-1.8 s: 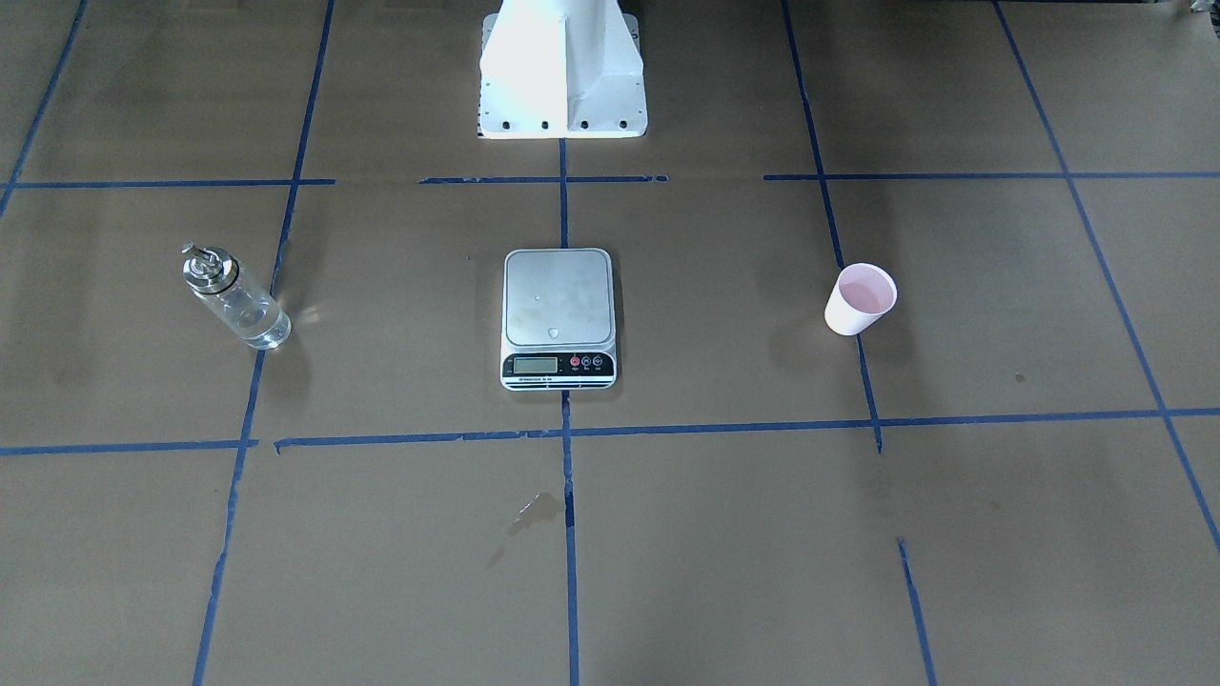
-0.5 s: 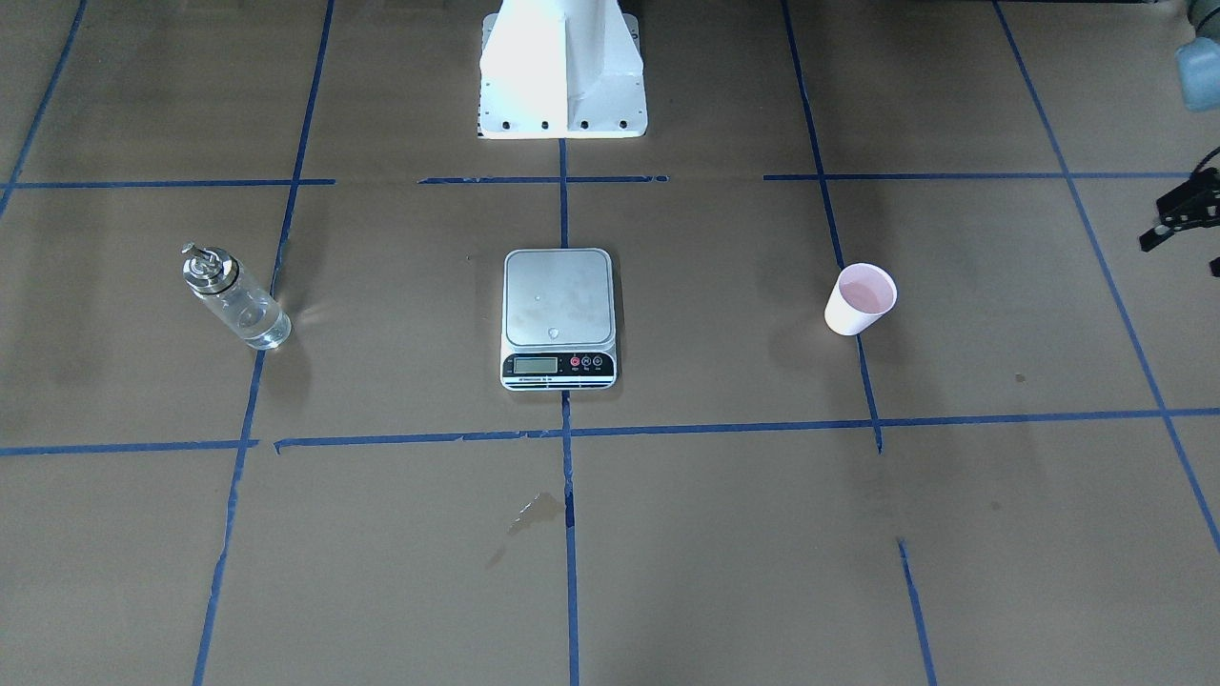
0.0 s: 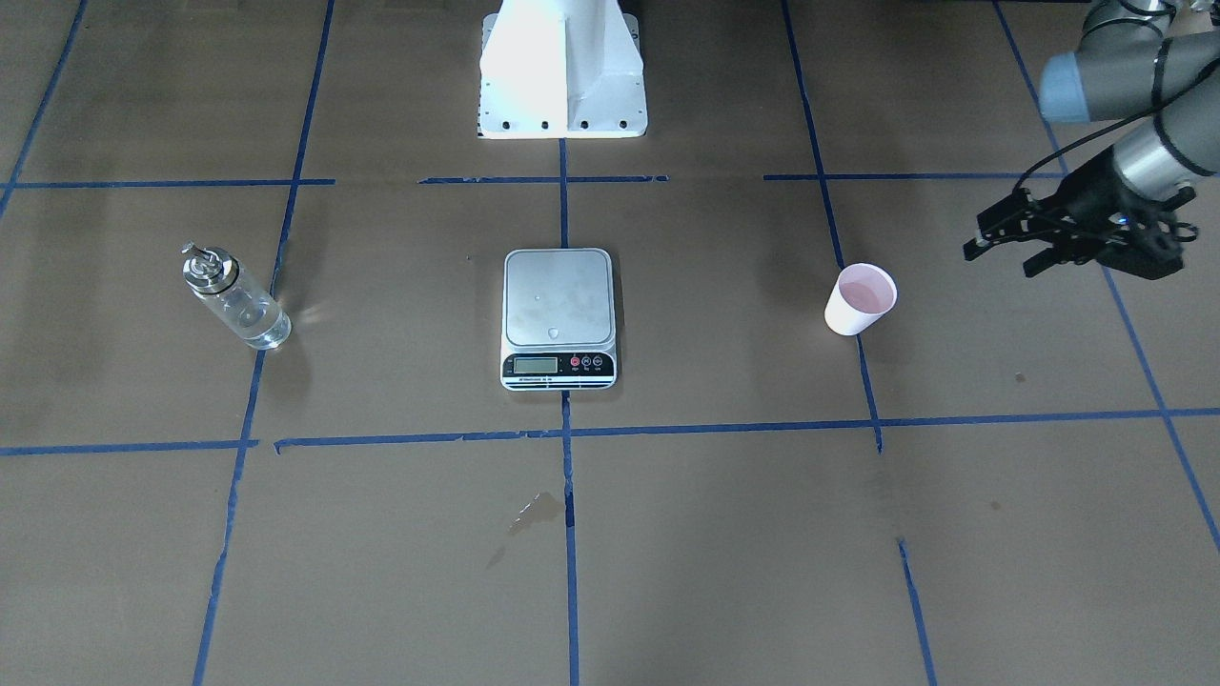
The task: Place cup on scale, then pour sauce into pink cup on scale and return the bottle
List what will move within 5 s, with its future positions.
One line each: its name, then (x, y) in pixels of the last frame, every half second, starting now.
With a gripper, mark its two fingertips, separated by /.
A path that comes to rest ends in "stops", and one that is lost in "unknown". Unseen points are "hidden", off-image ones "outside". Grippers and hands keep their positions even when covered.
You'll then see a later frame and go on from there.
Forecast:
pink cup: (860, 299) (860, 299) (860, 299) (837, 297) (745, 291) (652, 284) (577, 279) (556, 283) stops
robot's left gripper: (1025, 272)/(969, 256) (935, 290)/(878, 281) (908, 289)/(853, 281) (880, 288)/(864, 286) (816, 289)/(814, 289) (678, 261)/(675, 261) (591, 274)/(589, 274) (577, 273)/(575, 273) (577, 264)/(569, 265) (588, 232)/(532, 232) (661, 261)/(601, 260)
robot's right gripper: outside outside outside outside outside (56, 242)/outside (96, 240)/(17, 271) (115, 234)/(39, 263) (144, 225)/(71, 250) (196, 193)/(121, 217) (226, 177)/(152, 192)

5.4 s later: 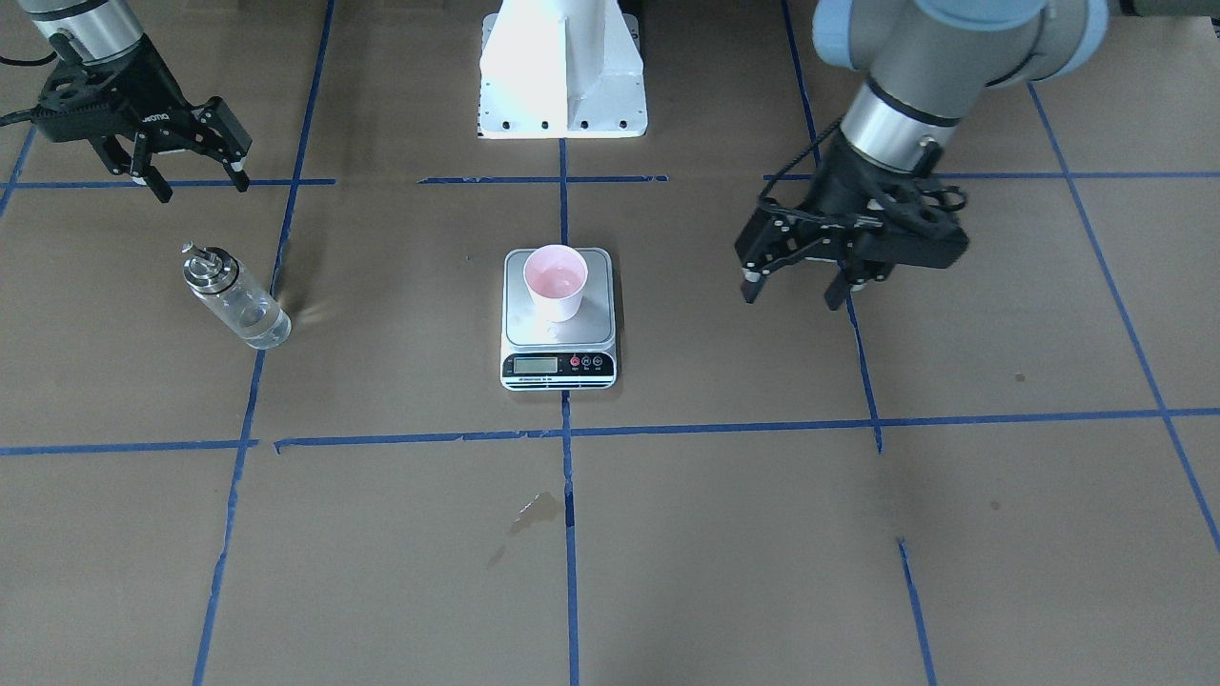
robot's left gripper: (811, 304)/(741, 297) (1050, 328)/(960, 312) (1137, 330)/(1042, 312) (1171, 329)/(1073, 308) (1191, 325)/(1091, 304) stops
robot's right gripper: (245, 189)/(174, 199) (270, 215)/(201, 220) (274, 226)/(203, 231) (265, 239)/(197, 247) (278, 245)/(209, 255) (282, 251)/(213, 260) (276, 274)/(206, 281) (276, 287)/(205, 293) (277, 299)/(206, 304) (291, 313)/(220, 318) (275, 321)/(224, 326)

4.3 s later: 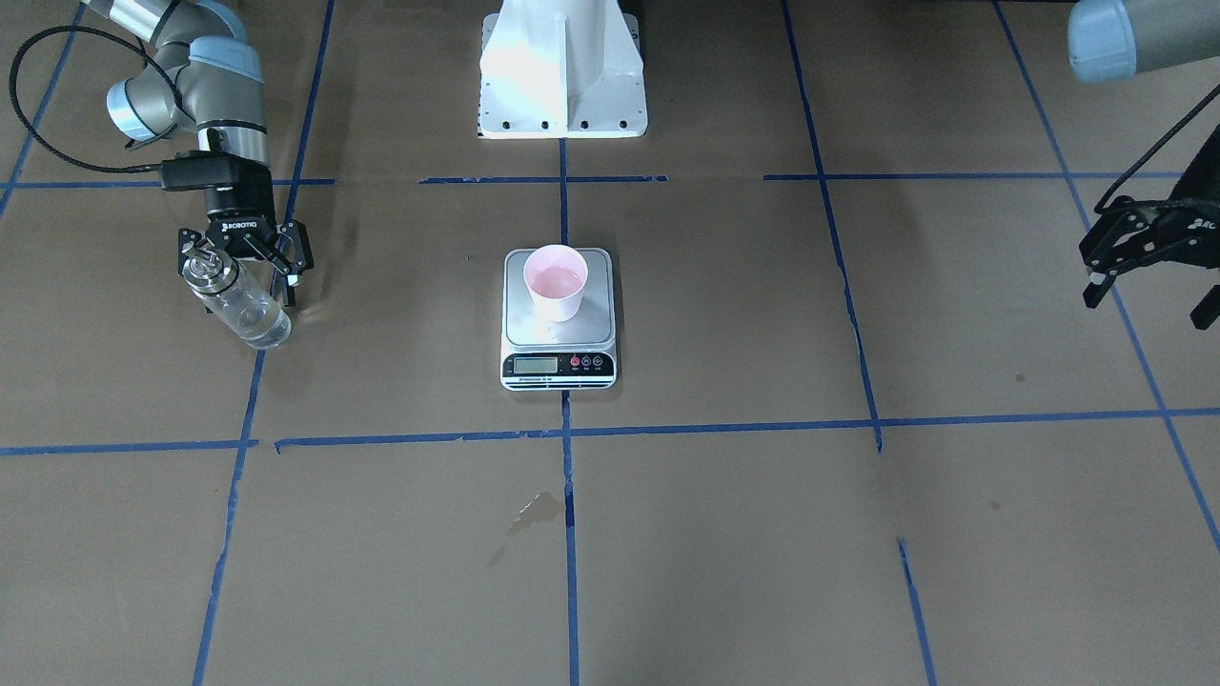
clear glass bottle with metal spout: (238, 299) (242, 294) (245, 289) (273, 285) (375, 281) (419, 265) (422, 262) (416, 263) stops
robot's right gripper: (289, 309)/(219, 315) (287, 315)/(221, 320) (270, 319)/(216, 324) (300, 315)/(242, 316) (389, 314)/(334, 308) (431, 292)/(384, 283) (416, 285)/(382, 272) (403, 287)/(382, 273) (398, 288)/(386, 273) (391, 288)/(392, 272) (385, 287)/(395, 271)

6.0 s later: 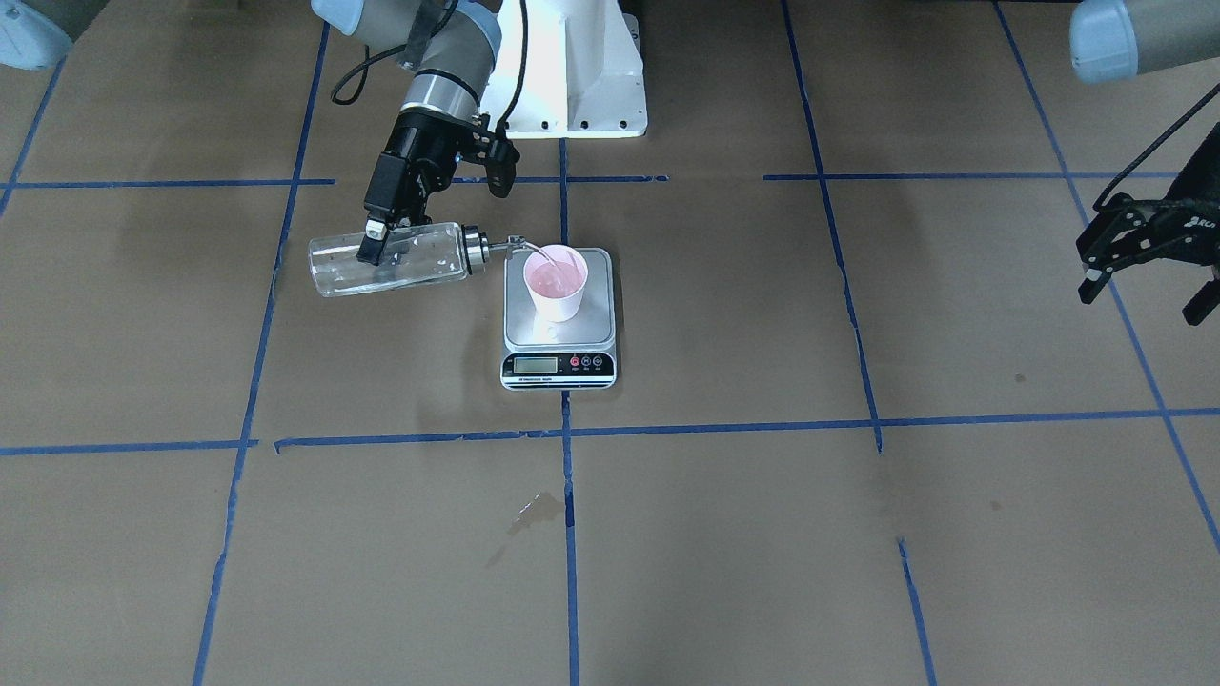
clear glass bottle with metal spout: (398, 259) (409, 252) (366, 236) (327, 245) (289, 261) (254, 276) (258, 276) (261, 276) stops
robot's right gripper: (383, 288)/(368, 268) (419, 283)/(371, 268) (383, 268)/(326, 256) (324, 280)/(271, 274) (297, 304)/(246, 300) (291, 309)/(241, 306) (296, 308)/(247, 305) (300, 307)/(252, 304) (298, 308)/(249, 305) (308, 305)/(239, 299) (324, 288)/(257, 285)

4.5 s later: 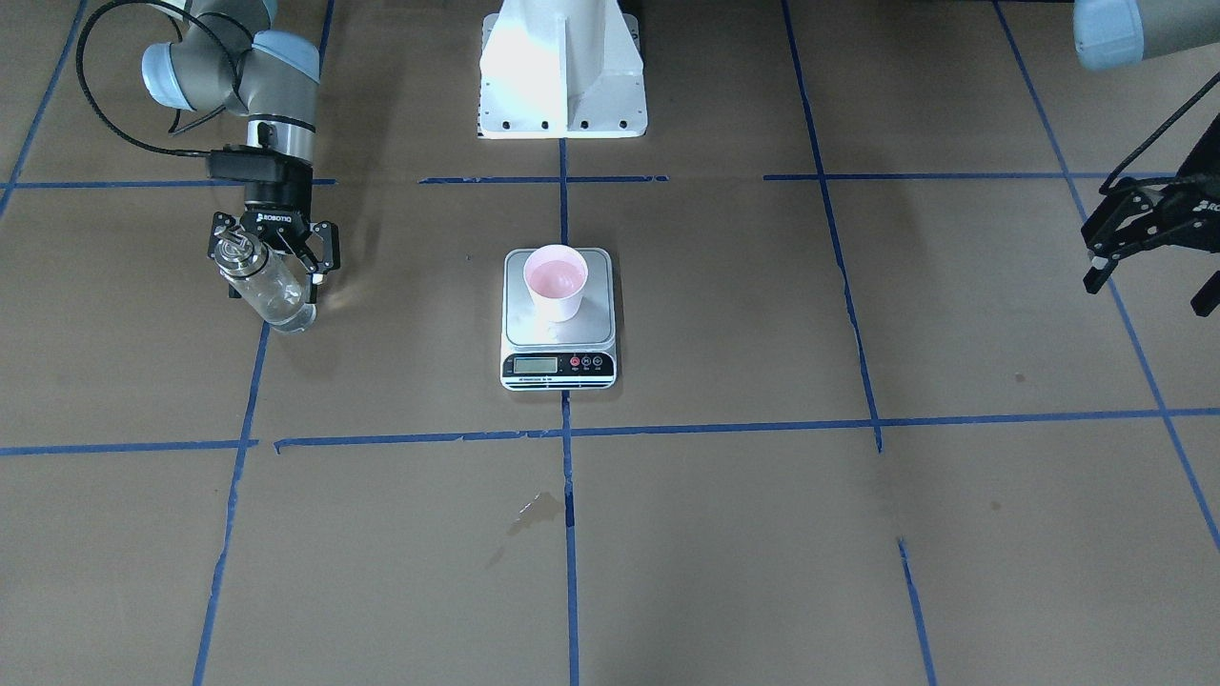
robot's left gripper: (1194, 311)/(1093, 289) (1195, 311)/(1094, 289) (1201, 310)/(1100, 289) (1212, 305)/(1110, 284) (1215, 305)/(1112, 284) (1198, 307)/(1099, 284) (1189, 314)/(1094, 290) outside/(1213, 322) outside outside outside
robot's right gripper: (308, 304)/(240, 298) (325, 286)/(258, 283) (297, 252)/(228, 251) (224, 237)/(156, 240) (176, 261)/(107, 266) (101, 318)/(23, 326) outside outside outside outside outside

